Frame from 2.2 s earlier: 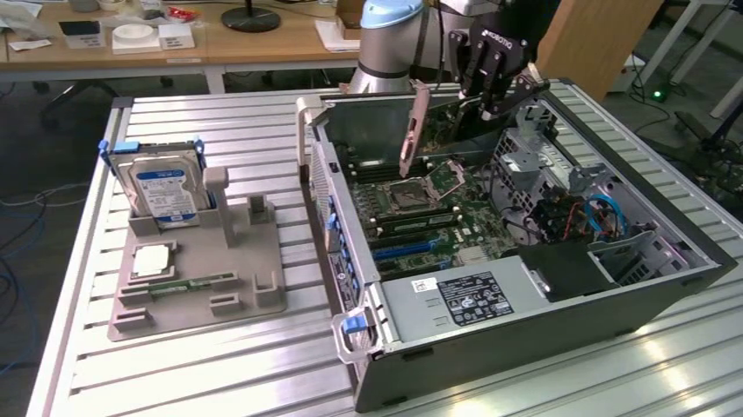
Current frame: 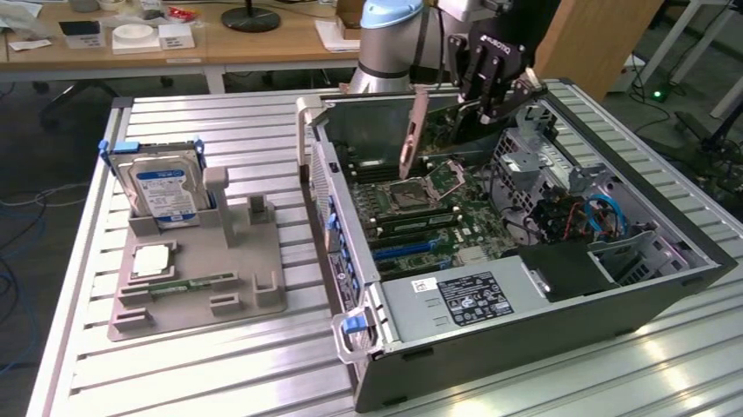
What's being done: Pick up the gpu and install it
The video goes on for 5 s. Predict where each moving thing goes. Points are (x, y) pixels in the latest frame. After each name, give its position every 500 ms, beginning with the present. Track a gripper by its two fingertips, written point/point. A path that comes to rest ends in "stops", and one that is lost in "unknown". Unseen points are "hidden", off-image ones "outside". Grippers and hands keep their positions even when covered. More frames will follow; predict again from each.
graphics card with metal bracket: (460, 127) (458, 132) (456, 137) (454, 141) (451, 145) (448, 149) (444, 154) (441, 159) (438, 165) (433, 173) (426, 179)
gripper: (465, 126)/(474, 135) (463, 132)/(472, 140) (462, 138)/(471, 147) (461, 145)/(469, 154) (460, 150)/(467, 159) (457, 154)/(464, 163) (456, 159)/(462, 168) (451, 163)/(456, 173) (448, 170)/(454, 179) (444, 178)/(449, 187) (435, 185)/(440, 194)

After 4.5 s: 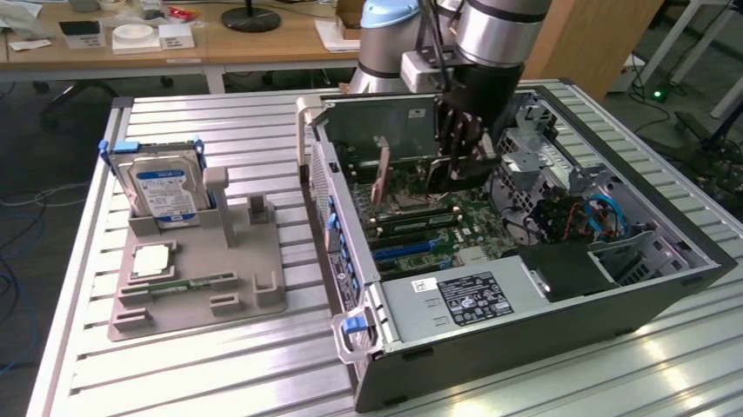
graphics card with metal bracket: (433, 173) (426, 179) (425, 185) (425, 191) (422, 195) (419, 199) (416, 203) (415, 206) (414, 210) (413, 213) (412, 216)
gripper: (444, 178)/(449, 187) (435, 185)/(440, 194) (435, 191)/(440, 201) (436, 193)/(441, 203) (433, 198)/(439, 207) (431, 201)/(436, 211) (426, 206)/(431, 216) (426, 210)/(431, 220) (426, 213)/(430, 223) (425, 217)/(429, 227) (423, 221)/(427, 231)

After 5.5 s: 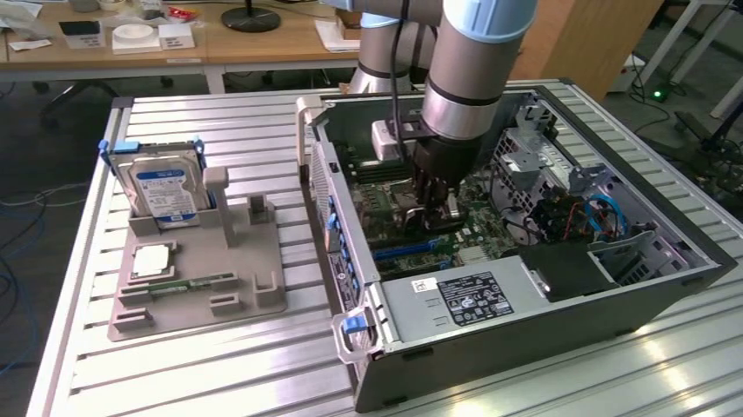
graphics card with metal bracket: (410, 219) (409, 222) (408, 224) (406, 225) (405, 227) (404, 230) stops
gripper: (422, 224)/(426, 234) (422, 227)/(426, 237) (421, 228)/(425, 239) (417, 230)/(421, 240) (416, 232)/(419, 242) stops

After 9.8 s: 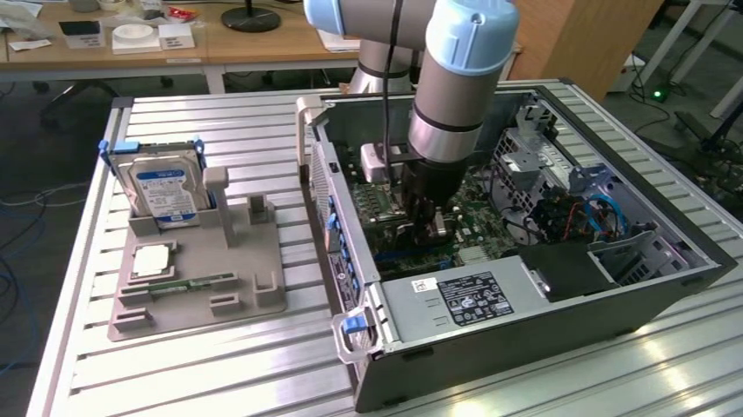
gripper: (412, 238)/(415, 248) (411, 240)/(415, 250) (411, 241)/(415, 251) (411, 241)/(415, 251) (411, 238)/(416, 252) (413, 233)/(418, 247) (416, 226)/(421, 240) (418, 218)/(424, 232) (421, 211)/(427, 225) (423, 215)/(425, 222) (424, 218)/(424, 218)

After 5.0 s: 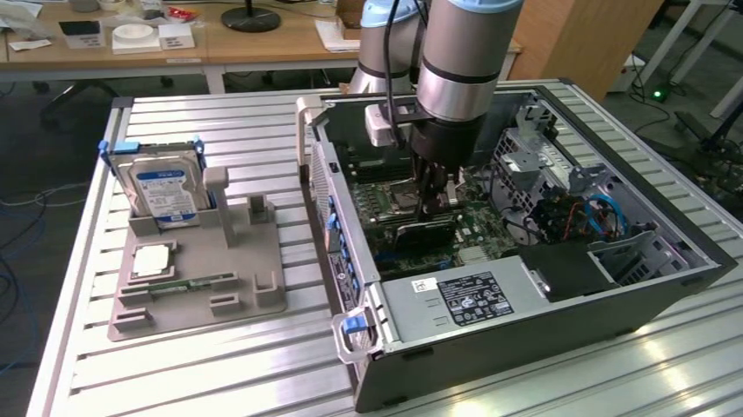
gripper: (424, 218)/(424, 218) (424, 218)/(424, 218) (423, 218)/(424, 218) (423, 218)/(423, 218) (417, 219)/(417, 220) (405, 221)/(405, 222) (399, 222)/(399, 223) (389, 222)/(390, 222) (382, 221)/(382, 221) (374, 219)/(374, 219) (368, 216)/(368, 216)

